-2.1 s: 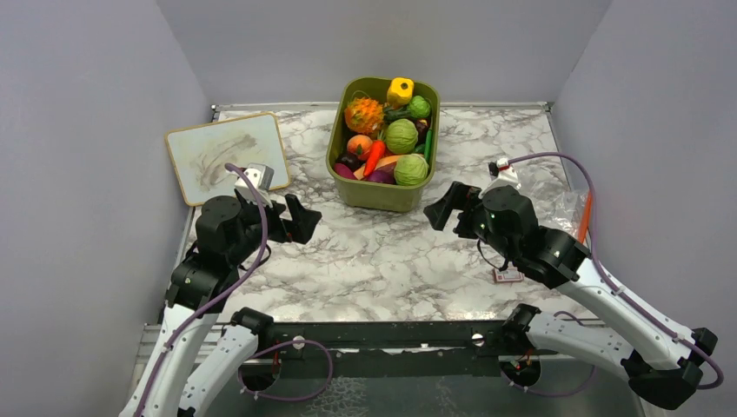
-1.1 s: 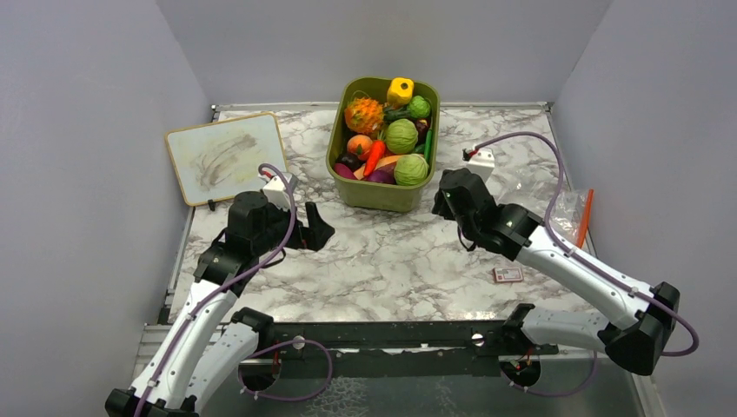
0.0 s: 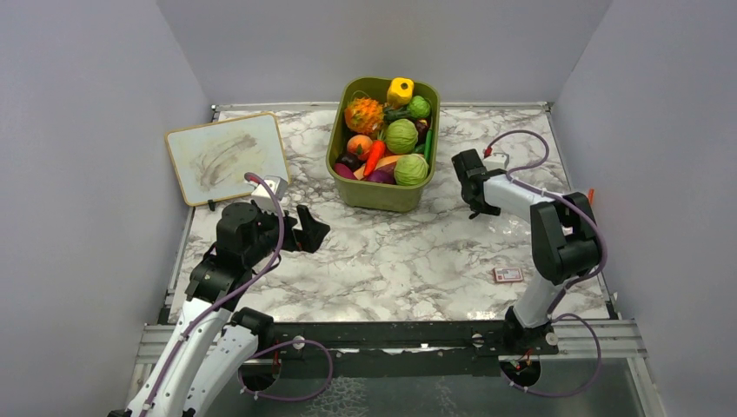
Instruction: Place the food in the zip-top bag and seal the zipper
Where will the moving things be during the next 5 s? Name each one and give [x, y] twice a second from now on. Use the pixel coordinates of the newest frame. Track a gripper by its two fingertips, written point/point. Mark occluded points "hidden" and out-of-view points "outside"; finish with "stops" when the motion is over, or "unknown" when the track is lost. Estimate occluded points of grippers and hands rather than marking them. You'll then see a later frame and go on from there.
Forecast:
clear zip-top bag with orange zipper: [547, 211] [542, 201] [535, 190] [521, 186] [503, 185] [478, 190] [435, 210] stops
robot's left gripper: [299, 219]/[329, 226] [299, 219]/[329, 226] [299, 220]/[329, 226] [306, 218]/[333, 225] [323, 215]/[344, 227] [329, 206]/[347, 227] [335, 206]/[351, 230] [365, 218]/[381, 240] [390, 219]/[407, 249] [405, 227]/[419, 258] [405, 226]/[418, 246]
robot's right gripper: [490, 209]/[498, 211] [497, 210]/[502, 211] [504, 198]/[505, 198] [512, 172]/[513, 173] [506, 167]/[507, 168] [470, 191]/[470, 190] [447, 193]/[447, 193] [448, 172]/[447, 172] [445, 168]/[445, 169] [445, 168]/[445, 169] [449, 174]/[448, 174]

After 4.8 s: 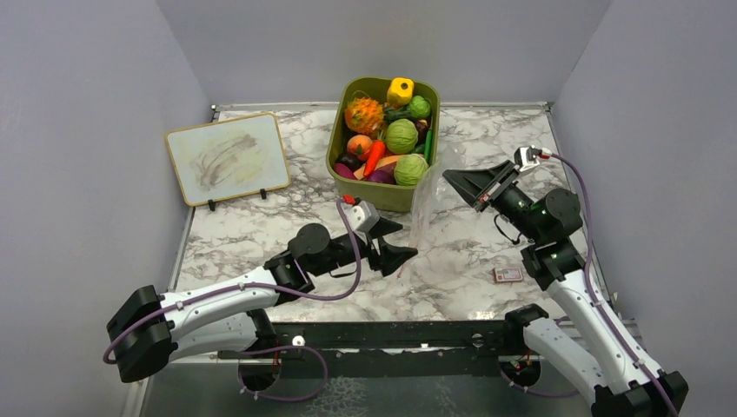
clear zip-top bag with orange zipper: [432, 205] [427, 210] [422, 219] [404, 229] [377, 226] [358, 221] [353, 221] [347, 218] [336, 216] [326, 234] [332, 260]
robot's left gripper: [404, 226]/[418, 249] [408, 232]/[421, 252] [406, 239]/[406, 239] [385, 244]/[386, 244] [350, 237]/[350, 238] [330, 232]/[330, 232] [325, 232]/[325, 232] [323, 229]/[323, 229] [317, 229]/[317, 229] [290, 228]/[310, 223] [283, 216]/[311, 228]
robot's right gripper: [446, 171]/[446, 171] [448, 175]/[448, 175] [446, 190]/[446, 193] [437, 212]/[449, 216] [418, 217]/[432, 211] [355, 280]/[362, 247] [353, 288]/[354, 260] [355, 260]/[361, 241] [364, 244]/[365, 243] [362, 252]/[363, 251] [363, 274]/[364, 273]

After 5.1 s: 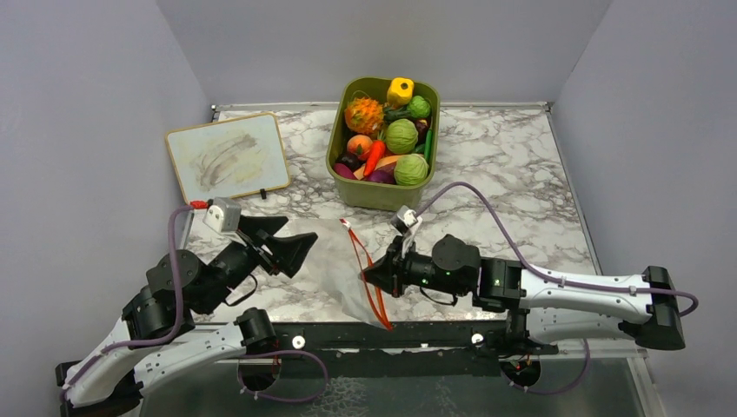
clear zip-top bag with orange zipper: [334, 266] [335, 266] [330, 264] [333, 263] [345, 257] [348, 251] [350, 254] [344, 255] [339, 254] stops
robot's left gripper: [290, 218]/[317, 234] [326, 237]/[351, 256] [330, 240]/[349, 252] [331, 245]/[345, 254] [334, 247]/[335, 247] [321, 217]/[321, 217] [336, 241]/[337, 241] stops
robot's right gripper: [359, 273]/[360, 272] [340, 267]/[341, 267] [333, 263]/[334, 263] [335, 260]/[336, 260] [354, 254]/[355, 254] [381, 256]/[382, 256] [367, 271]/[372, 270] [363, 260]/[384, 246] [371, 193]/[399, 180] [384, 164]/[414, 154] [392, 170]/[423, 159]

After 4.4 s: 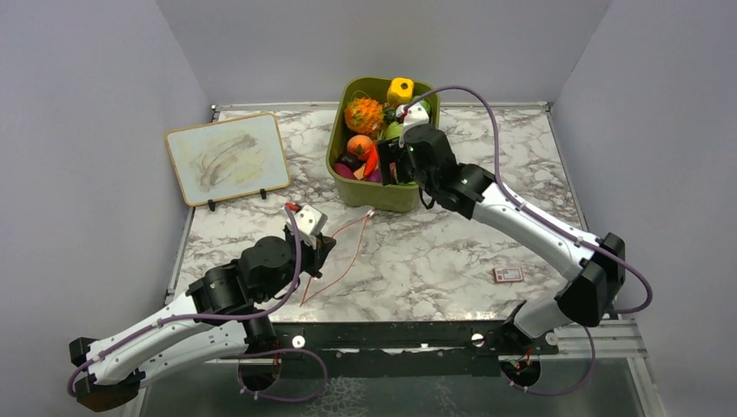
clear zip-top bag with orange zipper: [336, 251] [336, 251] [336, 251] [336, 251] [338, 252] [339, 252] [344, 249] [350, 245] [354, 241] [355, 237] [356, 234]
pale green cabbage: [411, 170] [411, 170] [411, 170] [411, 173] [410, 183] [409, 193] [391, 226] [379, 242] [373, 247] [370, 245] [367, 243]
robot's left gripper: [335, 240]/[335, 240] [335, 240]/[336, 240] [335, 240]/[336, 240] [335, 240]/[336, 240] [336, 240]/[336, 240] [340, 240]/[340, 240] [347, 238]/[347, 238] [351, 235]/[351, 235] [350, 232]/[350, 232] [356, 233]/[356, 233] [359, 233]/[360, 233]
robot's right gripper: [380, 164]/[410, 154] [391, 170]/[422, 159] [395, 169]/[423, 159] [401, 167]/[420, 160] [404, 159]/[424, 151] [406, 192]/[421, 183] [392, 229]/[395, 221] [384, 239]/[386, 231] [378, 242]/[386, 239] [366, 243]/[375, 244] [370, 226]/[379, 234]

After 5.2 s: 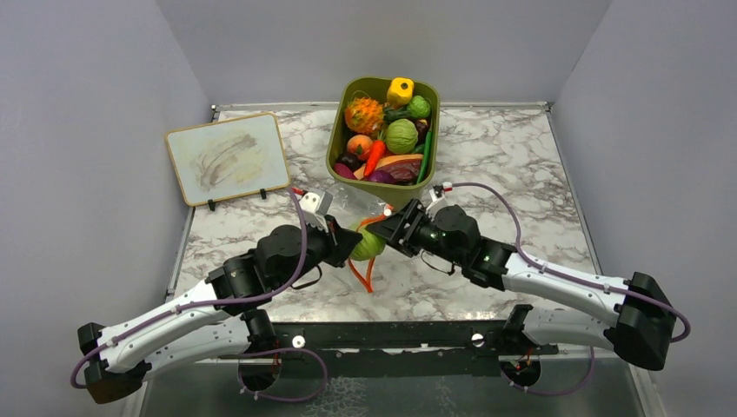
clear zip-top bag with orange zipper: [357, 233] [359, 242] [360, 250] [360, 250] [355, 248] [350, 252] [344, 256] [343, 261] stops
pale green cabbage: [366, 242] [359, 255] [351, 265] [345, 259] [342, 259] [335, 266] [328, 273] stops
robot's left gripper: [361, 235]/[362, 235] [360, 235]/[360, 236] [356, 235]/[356, 235] [351, 227]/[351, 227] [337, 217]/[337, 217] [301, 200]/[301, 200] [336, 232]/[336, 232] [344, 237]/[344, 237] [346, 241]/[346, 241] stops
robot's right gripper: [369, 226]/[378, 235] [371, 234]/[385, 242] [381, 241]/[393, 241] [384, 265]/[393, 263] [363, 242]/[364, 242] [357, 251]/[358, 251] [367, 261]/[370, 261] [372, 219]/[390, 211] [371, 162]/[401, 152] [380, 145]/[407, 134] [385, 141]/[411, 130]

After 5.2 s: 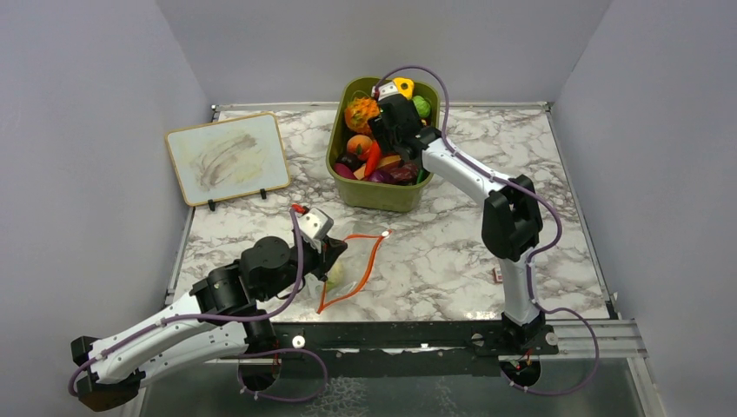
clear zip-top bag with orange zipper: [343, 266] [343, 266] [343, 266] [342, 264] [343, 262] [345, 262] [343, 261] [348, 258] [350, 255] [351, 251] [351, 248]
green cabbage: hidden hidden hidden [411, 151] [408, 175] [402, 216] [396, 228] [379, 254] [369, 255] [361, 247] [358, 242]
robot's left gripper: [347, 244]/[347, 244] [346, 243]/[347, 243] [346, 243]/[346, 243] [345, 241]/[345, 241] [345, 238]/[345, 238] [351, 232]/[351, 232] [351, 231]/[351, 231] [357, 228]/[357, 228] stops
robot's right gripper: [388, 139]/[411, 129] [394, 137]/[410, 130] [403, 137]/[417, 130] [410, 138]/[425, 133] [416, 169]/[429, 164] [413, 216]/[421, 210] [412, 226]/[416, 218] [394, 249]/[397, 245] [374, 254]/[380, 250] [368, 242]/[375, 239] [359, 236]/[370, 234]

